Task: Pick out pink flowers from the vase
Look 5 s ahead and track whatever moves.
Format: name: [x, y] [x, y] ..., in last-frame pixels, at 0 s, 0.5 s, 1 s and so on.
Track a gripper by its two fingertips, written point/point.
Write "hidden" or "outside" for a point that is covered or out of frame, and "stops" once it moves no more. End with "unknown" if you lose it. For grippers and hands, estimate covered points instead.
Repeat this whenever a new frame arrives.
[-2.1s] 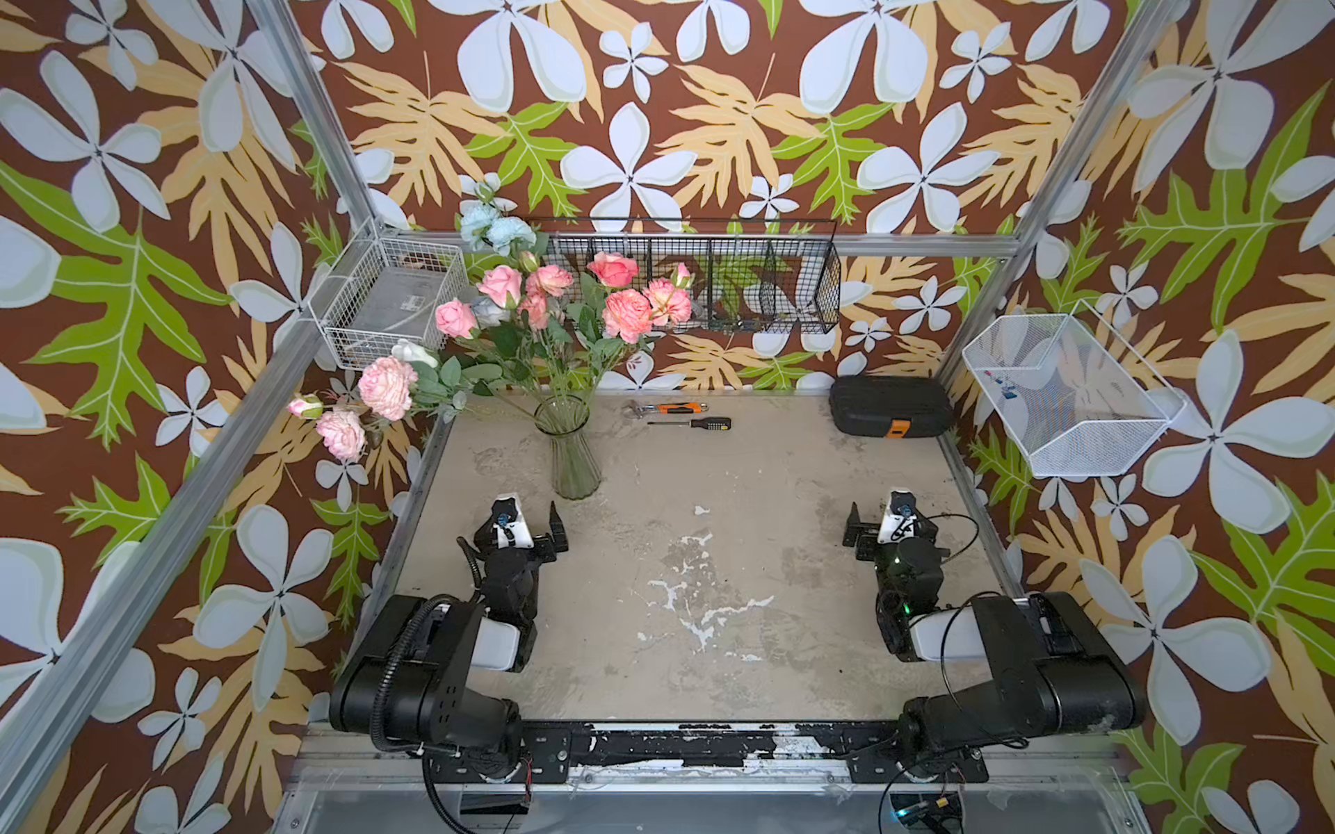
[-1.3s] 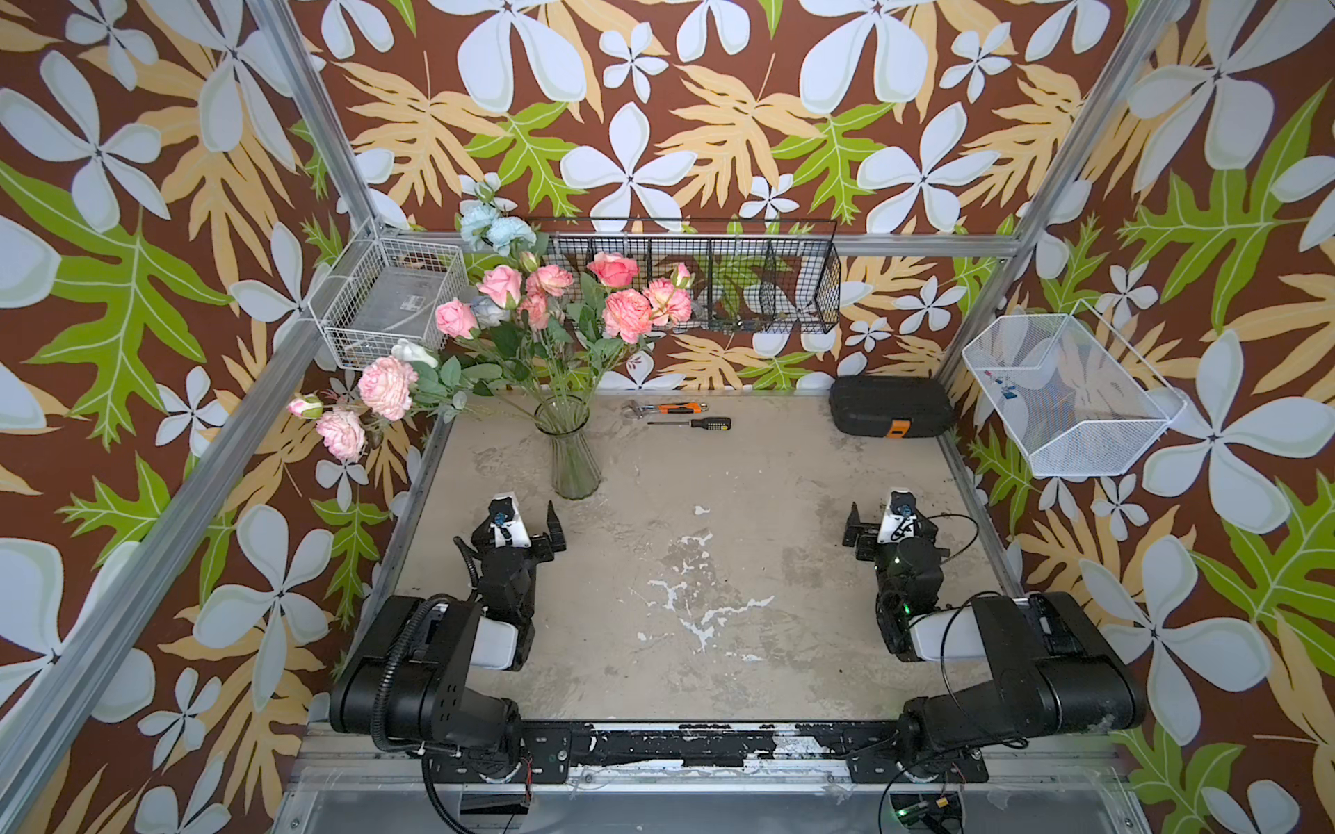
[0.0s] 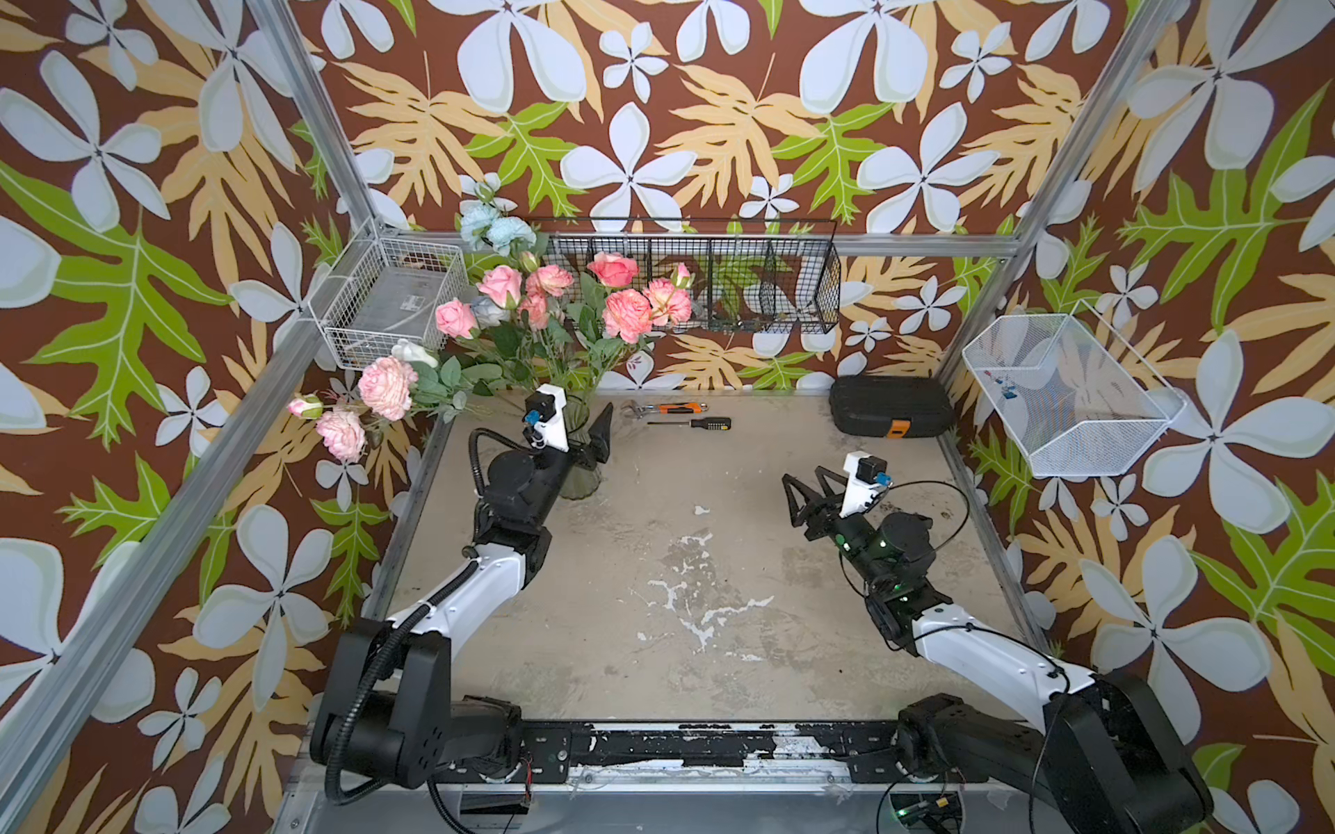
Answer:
peach-pink double-bloom flower stem: [624, 340] [624, 340] [624, 340] [617, 336] [604, 326] [596, 316] [590, 289] [593, 248] [613, 224] [697, 291] [760, 343]
robot's left gripper: [567, 393]/[611, 406] [580, 392]/[616, 402] [587, 393]/[601, 397] [588, 385]/[600, 389] [587, 383]/[592, 384] [580, 373]/[584, 375] [573, 353]/[578, 354] [584, 318]/[589, 321] [636, 325]/[642, 327] [734, 429]/[737, 431] [754, 437]/[757, 439]
robot's right gripper: [785, 477]/[816, 470] [783, 479]/[813, 471] [784, 479]/[814, 471] [783, 480]/[813, 472] [782, 481]/[812, 473] [781, 481]/[811, 474] [779, 481]/[809, 474] [777, 479]/[806, 472] [780, 479]/[811, 473] [801, 481]/[832, 462] [719, 500]/[739, 475]

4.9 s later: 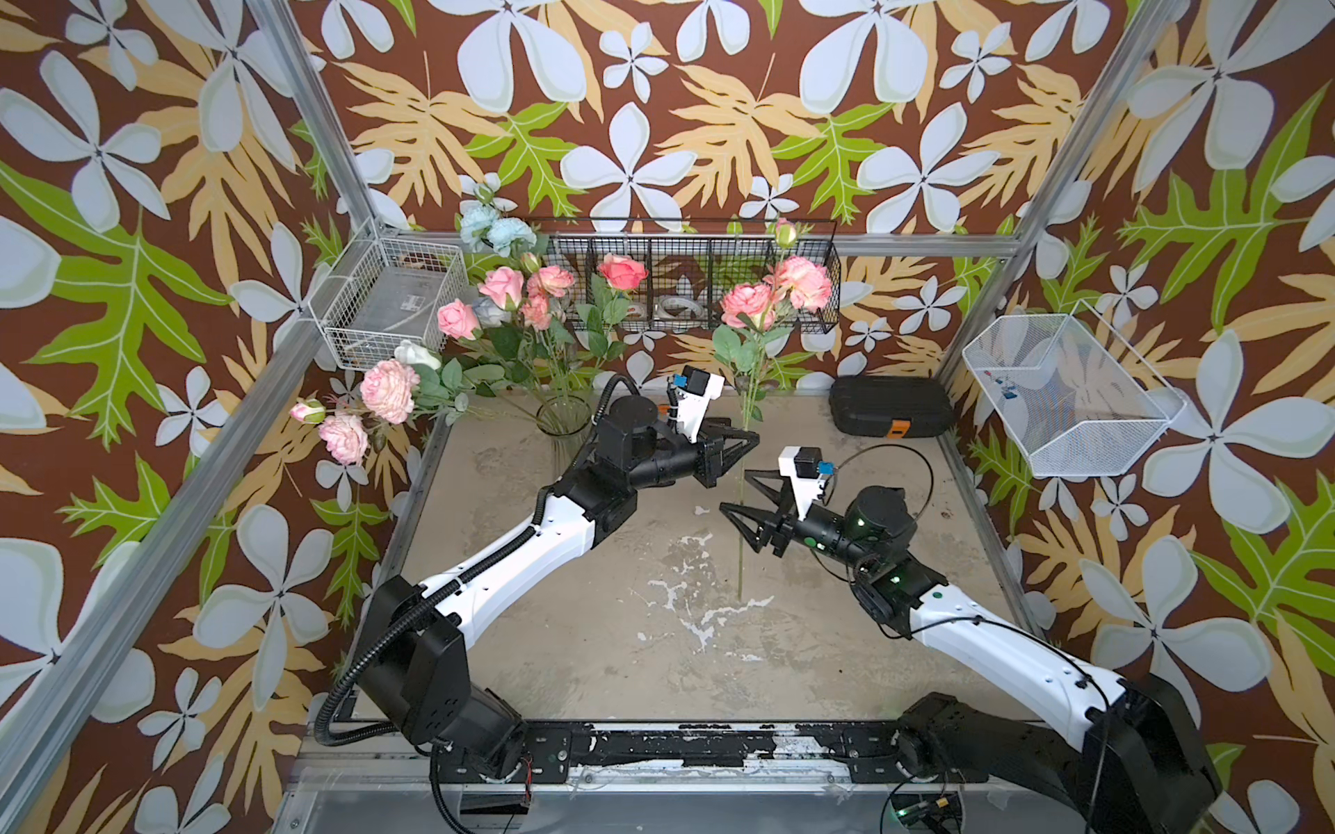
peach-pink double-bloom flower stem: [763, 344] [751, 337] [775, 343] [826, 424] [816, 438] stops
robot's left gripper: [755, 437]/[758, 438] [746, 438]/[752, 442] [672, 441]/[714, 462] [635, 464]/[683, 479] [629, 466]/[677, 483] [620, 465]/[669, 479] [531, 479]/[571, 470] [491, 472]/[534, 458] [485, 422]/[529, 411] [492, 400]/[518, 395] [509, 389]/[512, 388]
robot's right gripper: [722, 504]/[743, 474] [725, 479]/[727, 477] [749, 467]/[752, 466] [812, 523]/[815, 523] [808, 507]/[811, 507] [799, 500]/[826, 500] [796, 457]/[842, 465] [764, 467]/[805, 461] [761, 467]/[802, 457] stops

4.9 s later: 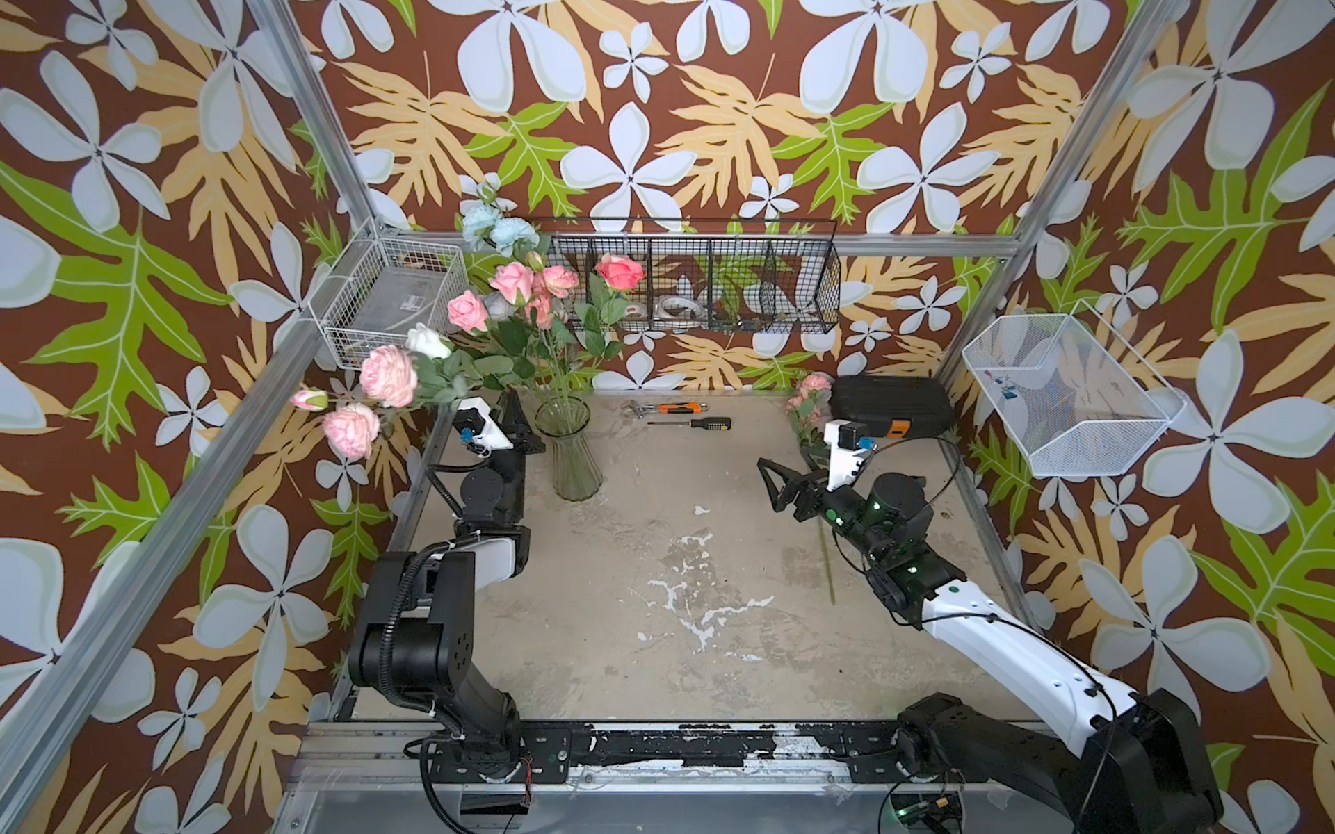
pale pink double-bloom flower stem: [413, 398] [442, 388] [422, 399] [422, 391] [421, 368] [423, 294] [483, 272] [563, 322] [632, 352] [632, 350] [753, 369]
light pink single rose: [530, 342] [538, 344] [543, 346] [556, 350] [558, 352] [569, 351] [588, 350] stops
robot's left gripper: [506, 392]/[513, 391] [508, 385]/[512, 385] [504, 396]/[514, 395] [503, 400]/[508, 399] [507, 379]/[511, 379] [518, 314]/[523, 315] [583, 323]/[588, 325] [648, 394]/[651, 397] [717, 440]/[719, 443] [715, 436]/[729, 455] [642, 459]/[687, 490]
robot's right gripper: [760, 461]/[800, 449] [758, 462]/[797, 449] [756, 463]/[795, 449] [753, 463]/[790, 451] [752, 460]/[789, 447] [752, 446]/[790, 433] [748, 448]/[780, 424] [697, 495]/[718, 455] [680, 501]/[698, 460] [691, 473]/[693, 470] [747, 459]/[749, 458]

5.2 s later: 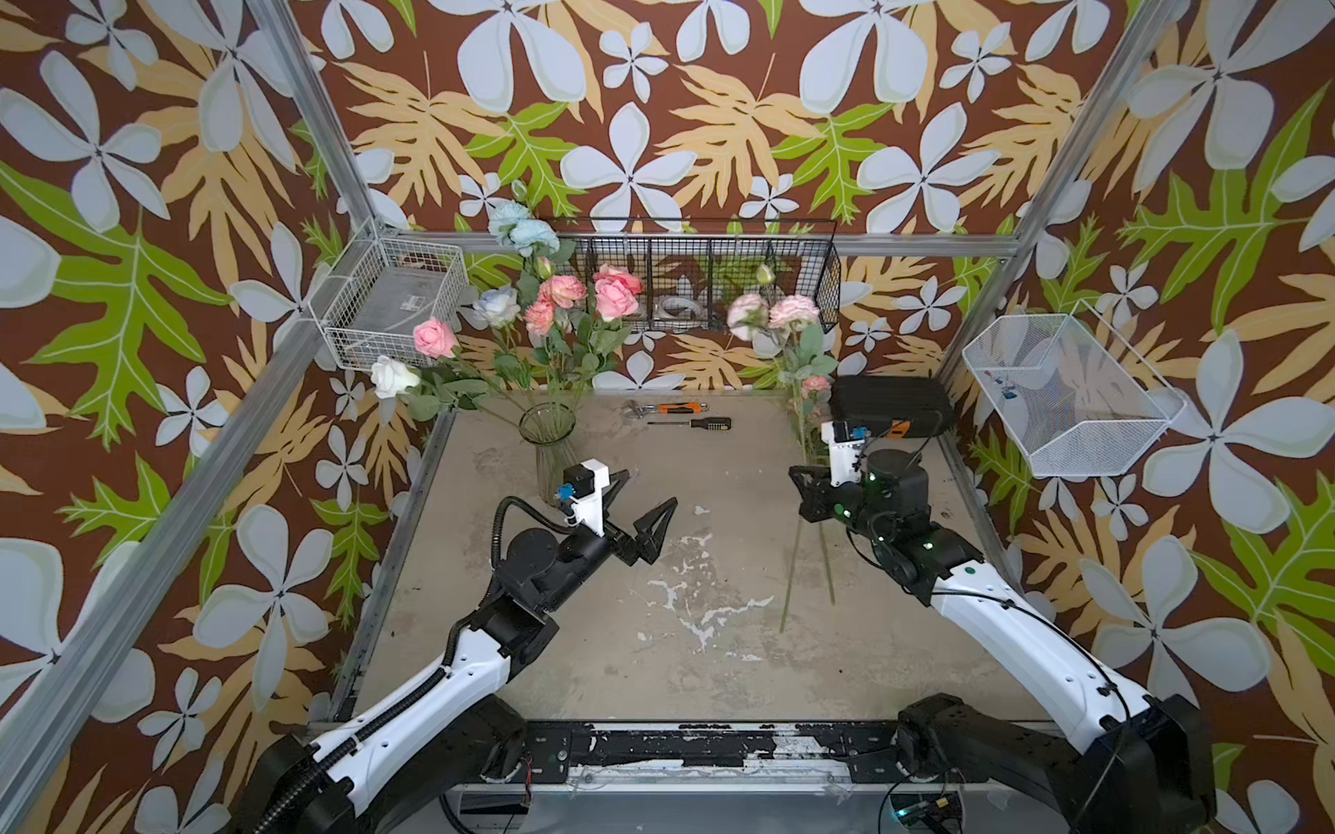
pale pink double-bloom flower stem: [793, 375] [807, 414] [798, 442] [789, 433] stops
robot's left gripper: [629, 474]/[675, 501] [631, 482]/[678, 506] [629, 484]/[676, 508] [624, 486]/[671, 510] [608, 482]/[659, 499] [546, 423]/[593, 422] [567, 401]/[609, 405] [571, 383]/[601, 386] [579, 383]/[593, 385] [580, 381]/[588, 382] [577, 376]/[582, 376]
robot's right gripper: [790, 471]/[793, 471] [802, 481]/[804, 481] [798, 507]/[800, 508] [789, 479]/[792, 480] [787, 452]/[833, 458] [742, 473]/[781, 464] [737, 490]/[771, 473] stops

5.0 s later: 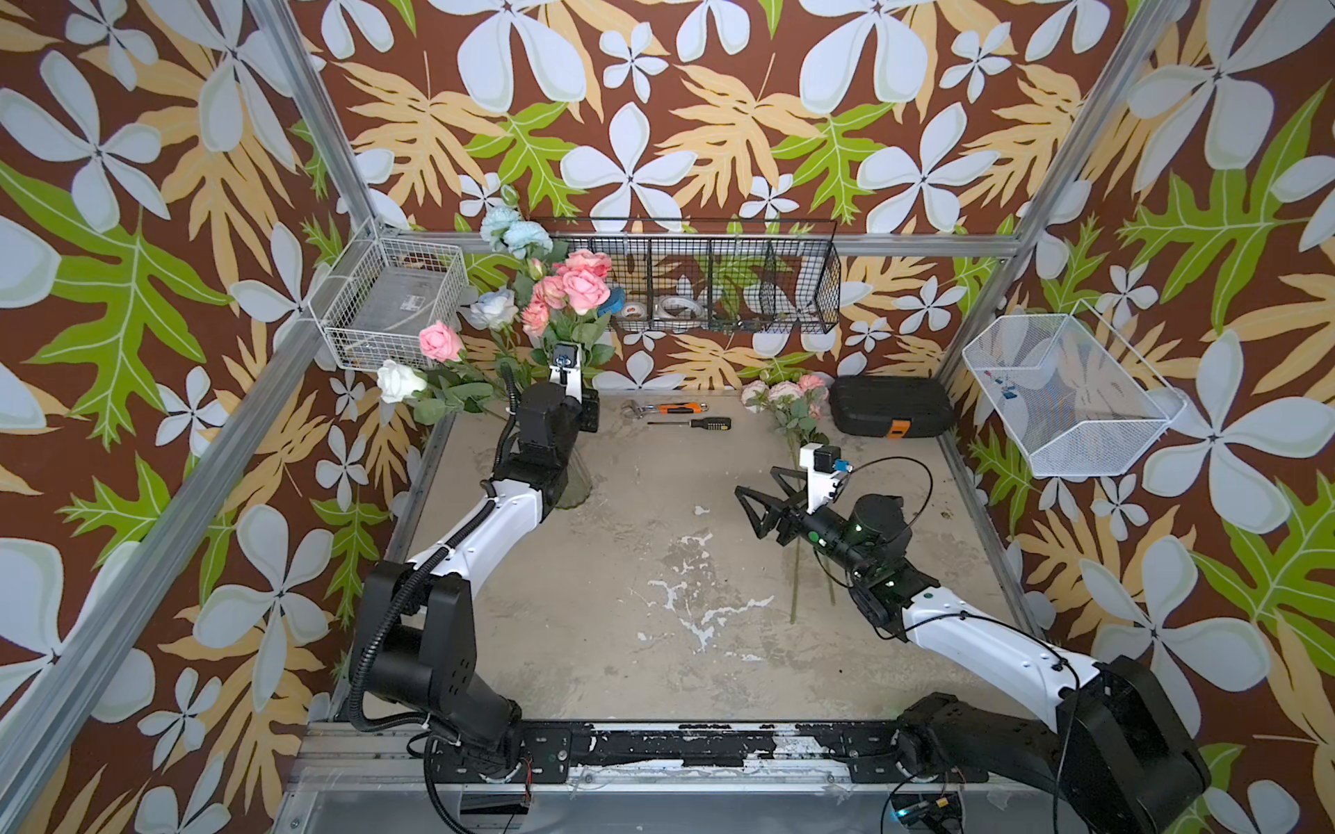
light pink single rose: [578, 348] [580, 346] [574, 344] [576, 331] [584, 318] [655, 379] [683, 403] [713, 400] [765, 429] [762, 444] [761, 452]
robot's left gripper: [577, 376]/[582, 377] [574, 378]/[583, 379] [572, 378]/[577, 379] [572, 346]/[577, 347] [582, 333]/[587, 335] [682, 443]/[683, 446] [697, 457]/[699, 460] [681, 438]/[702, 466] [630, 478]/[667, 500] stops
robot's right gripper: [737, 489]/[770, 471] [736, 490]/[769, 471] [734, 489]/[766, 470] [733, 482]/[766, 463] [741, 460]/[776, 434] [701, 503]/[720, 459] [688, 487]/[695, 473] [700, 490]/[702, 488] [763, 494]/[765, 494] [753, 488]/[755, 489] [767, 497]/[769, 497]

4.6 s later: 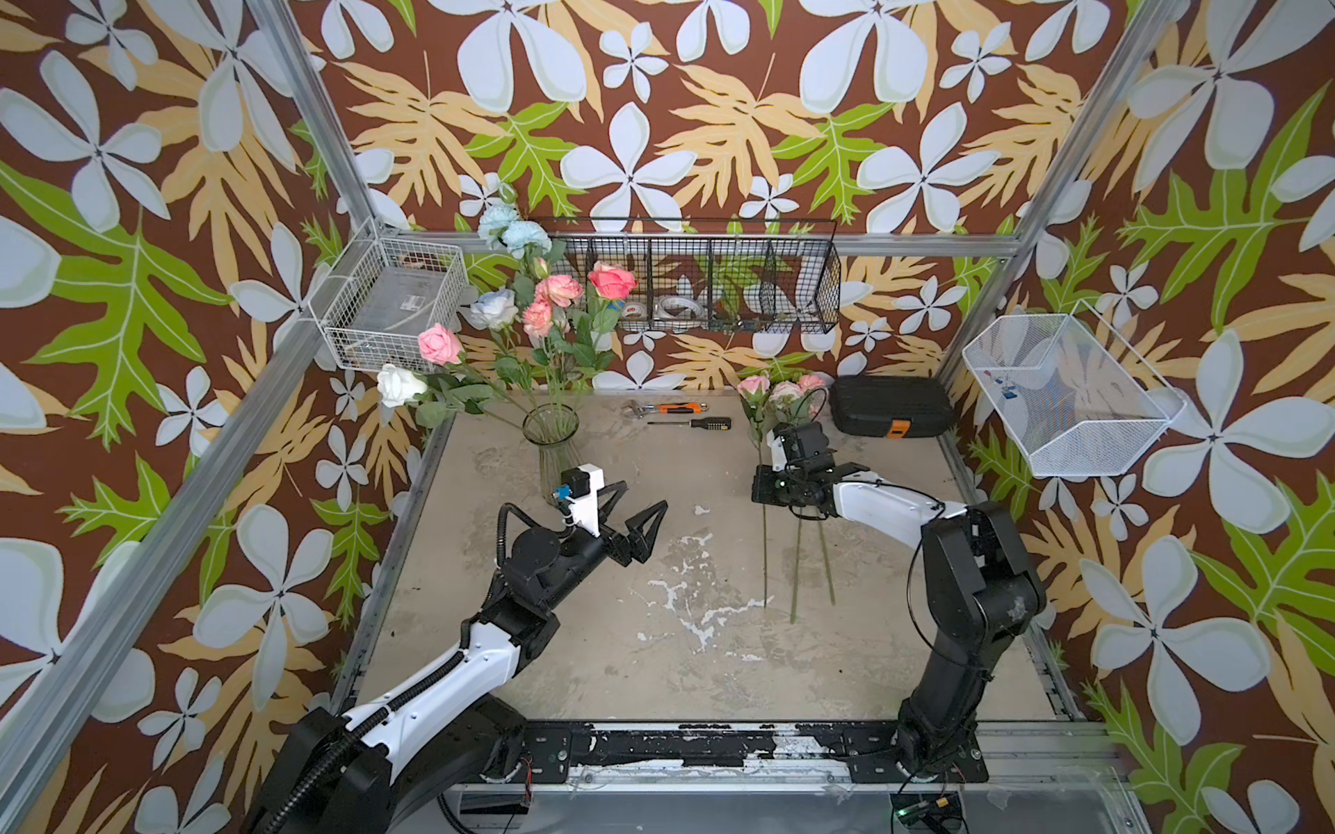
robot's left gripper: [626, 485]/[665, 504] [627, 485]/[667, 504] [623, 483]/[664, 501] [612, 461]/[654, 471] [583, 406]/[632, 407] [581, 367]/[627, 371] [570, 376]/[612, 380] [562, 367]/[602, 372] [566, 365]/[589, 368] [576, 366]/[579, 366] [572, 362]/[575, 362]
robot's right gripper: [754, 487]/[756, 487] [770, 497]/[772, 497] [767, 491]/[782, 492] [779, 461]/[802, 463] [750, 488]/[773, 483] [768, 496]/[791, 490] stops

